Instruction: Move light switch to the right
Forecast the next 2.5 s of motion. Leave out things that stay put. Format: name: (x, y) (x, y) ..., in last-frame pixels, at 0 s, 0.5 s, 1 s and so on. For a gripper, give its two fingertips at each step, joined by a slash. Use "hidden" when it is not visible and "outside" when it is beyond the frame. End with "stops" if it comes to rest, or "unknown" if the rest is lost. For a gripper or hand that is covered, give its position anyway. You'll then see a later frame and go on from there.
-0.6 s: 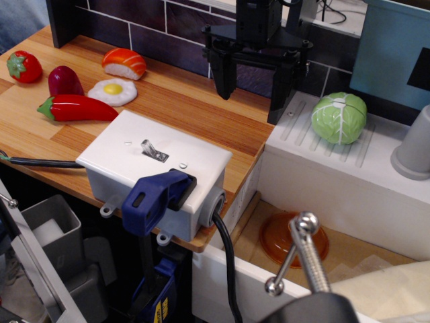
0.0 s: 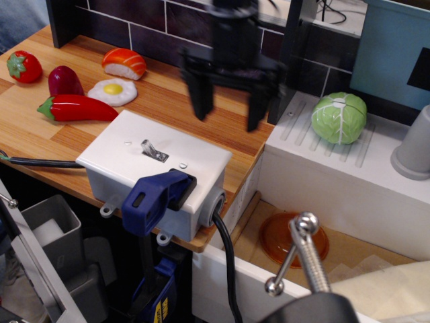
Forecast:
gray light switch toggle: (149, 148) (149, 148) (149, 148) (149, 148) (153, 149) (162, 152)
black robot gripper: (202, 120)/(251, 131) (135, 126)/(181, 141) (114, 147)/(157, 164) (126, 150)/(168, 168) (142, 154)/(186, 170) (154, 156)/(200, 171)

